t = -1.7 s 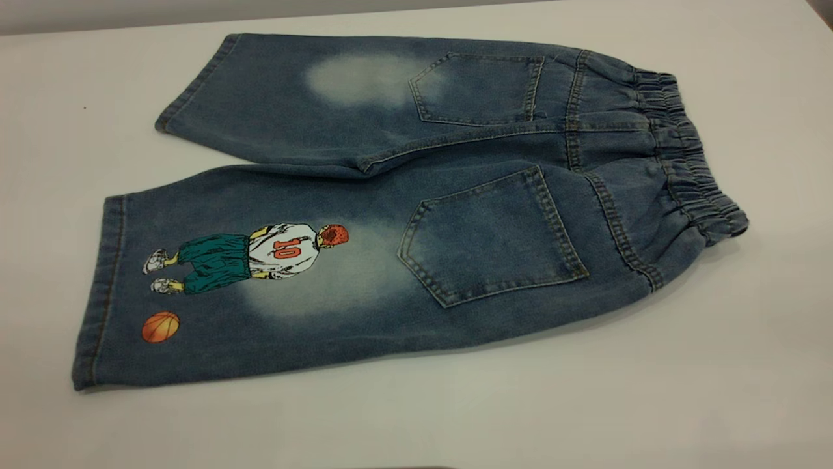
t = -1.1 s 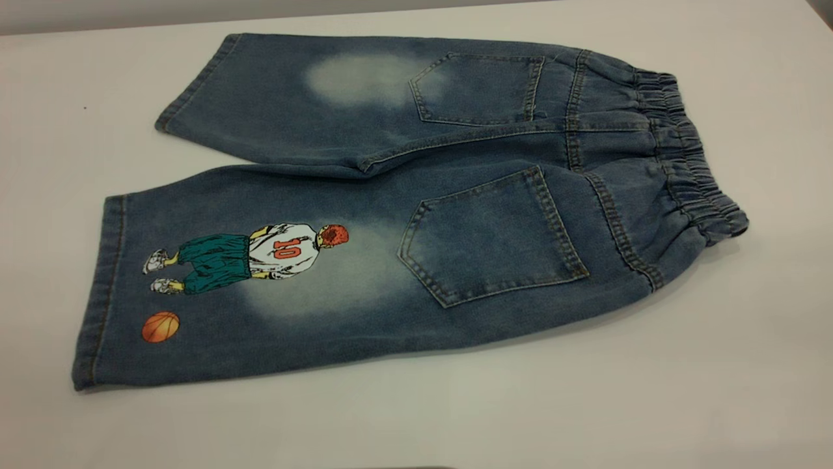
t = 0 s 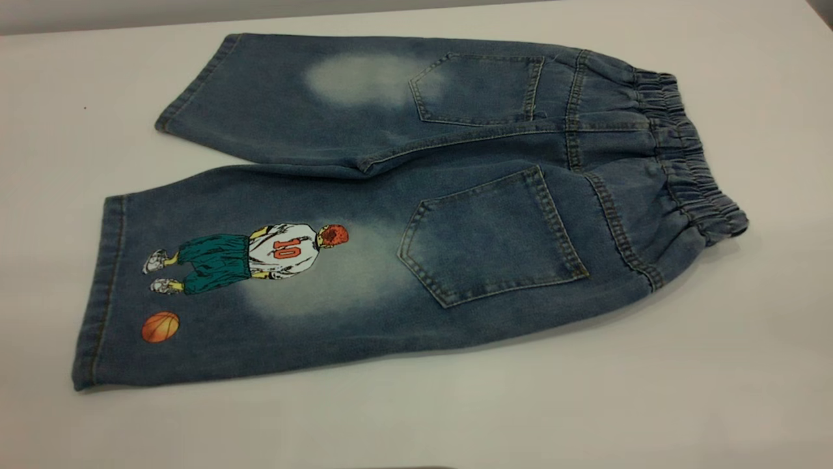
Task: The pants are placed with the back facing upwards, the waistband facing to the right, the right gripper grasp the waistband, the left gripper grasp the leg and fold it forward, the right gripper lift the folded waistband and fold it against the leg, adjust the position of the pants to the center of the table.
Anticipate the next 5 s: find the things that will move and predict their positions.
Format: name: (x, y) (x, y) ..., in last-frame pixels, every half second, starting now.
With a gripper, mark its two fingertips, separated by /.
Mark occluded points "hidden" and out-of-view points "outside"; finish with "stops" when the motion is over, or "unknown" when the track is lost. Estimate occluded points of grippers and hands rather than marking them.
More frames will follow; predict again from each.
blue denim pants: (401, 208) (401, 208) (401, 208) (401, 208) (401, 208) (398, 208) (397, 208) (396, 208) (396, 208) (392, 205) (387, 152)
robot's left gripper: outside outside outside outside/(45, 149) outside/(46, 147) outside/(45, 145) (8, 221)/(60, 209) outside/(48, 324) (52, 375)/(105, 369) (82, 364)/(98, 362) (92, 222)/(97, 222)
robot's right gripper: outside outside (774, 71)/outside (687, 169)/(737, 212) (676, 210)/(726, 246) (671, 216)/(695, 235) (662, 209)/(664, 211) (660, 208)/(663, 210) (659, 208)/(662, 210) (658, 207)/(661, 209) (650, 136)/(652, 139)

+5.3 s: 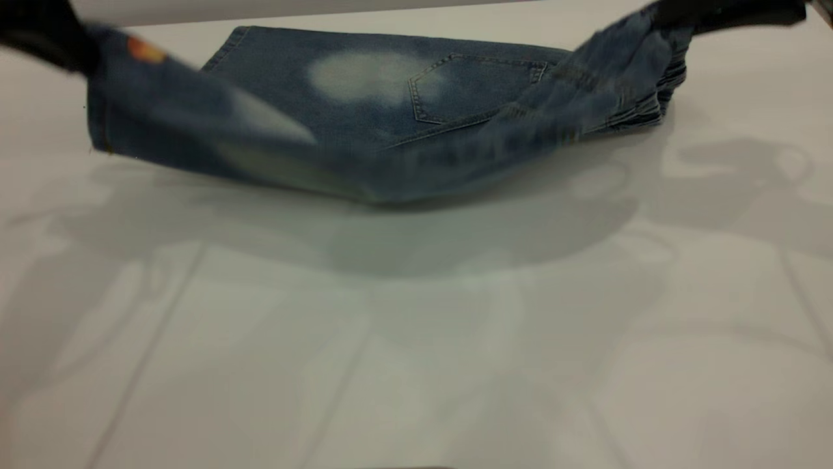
blue denim pants: (384, 109) (398, 91) (410, 82) (417, 81) (433, 79) (439, 78) (437, 78) (420, 78) (401, 80) (398, 80) (412, 80)
robot's left gripper: (98, 67)/(103, 67) (146, 37)/(151, 36) (181, 21)/(185, 22) outside outside (256, 60)/(292, 70) (286, 79)/(321, 89) (298, 85)/(333, 93) (311, 112)/(344, 120) (317, 109)/(350, 117) (325, 110)/(358, 119)
robot's right gripper: (654, 21)/(656, 24) (650, 33)/(652, 35) (640, 19)/(643, 20) (632, 10)/(665, 28) outside/(642, 3) outside/(692, 15) (627, 52)/(669, 68) (604, 77)/(639, 96) (595, 73)/(614, 87) (571, 78)/(591, 89) (576, 85)/(579, 87)

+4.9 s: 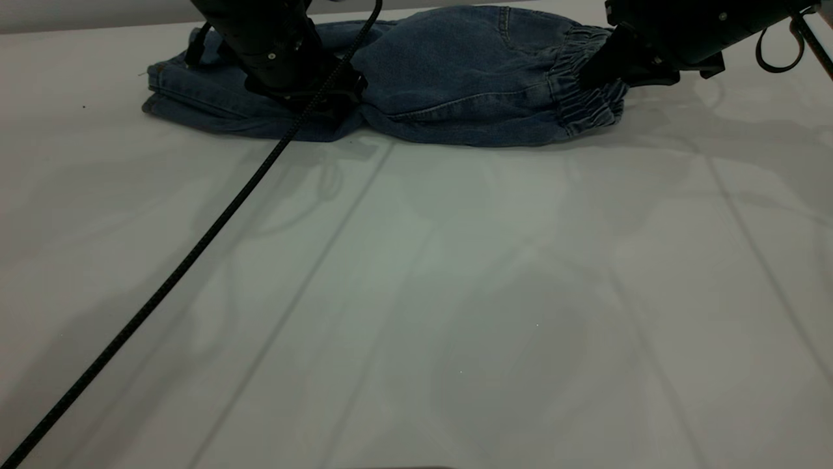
blue denim pants: (397, 81) (461, 78) (471, 81) (440, 79) (416, 78) (400, 81) (379, 86) (366, 86) stops
robot's left gripper: (326, 110)/(359, 119) (321, 40)/(356, 48) (300, 76)/(332, 82) (310, 99)/(342, 105) (324, 98)/(356, 106) outside outside outside (342, 2)/(368, 14) (356, 101)/(368, 121) (367, 116)/(398, 124)
robot's right gripper: (575, 85)/(579, 87) (665, 27)/(668, 29) outside outside outside outside outside outside/(366, 11) (533, 31)/(579, 39) (569, 33)/(618, 39) (569, 33)/(618, 39)

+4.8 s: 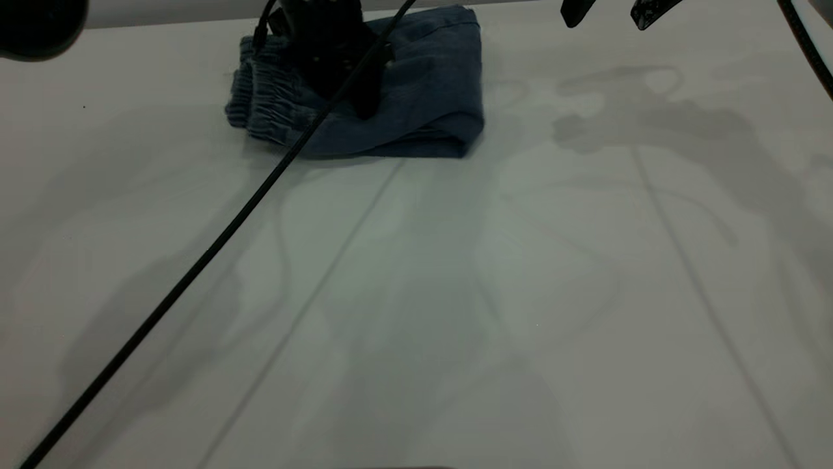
robot's left gripper: (359, 111)/(387, 121) (380, 76)/(411, 84) outside outside outside outside outside outside outside outside outside
robot's right gripper: (569, 33)/(618, 39) outside/(612, 1) outside outside outside outside outside outside outside outside outside

